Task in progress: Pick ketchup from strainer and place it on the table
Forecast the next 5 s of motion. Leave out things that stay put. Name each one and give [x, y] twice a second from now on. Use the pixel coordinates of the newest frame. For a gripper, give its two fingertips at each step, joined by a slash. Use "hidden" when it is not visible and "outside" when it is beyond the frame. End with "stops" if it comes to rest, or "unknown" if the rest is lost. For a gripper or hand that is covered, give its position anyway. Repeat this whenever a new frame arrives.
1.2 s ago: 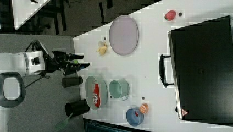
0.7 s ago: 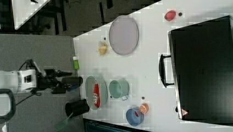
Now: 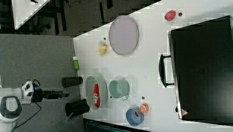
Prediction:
red ketchup bottle: [96, 95] [96, 95] [96, 95] [96, 95] [93, 95] [89, 94] [85, 93] [86, 79] [96, 72] [116, 73] [134, 74]
black robot gripper: [63, 92]/[70, 95] [73, 93]/[79, 95] [83, 93]/[89, 95] [93, 94]/[98, 96] [90, 93]/[95, 95] [87, 93]/[92, 95] [83, 92]/[89, 93] [84, 77]/[89, 79] [94, 71]/[99, 73] [115, 73]/[120, 75] [130, 75]/[137, 78]

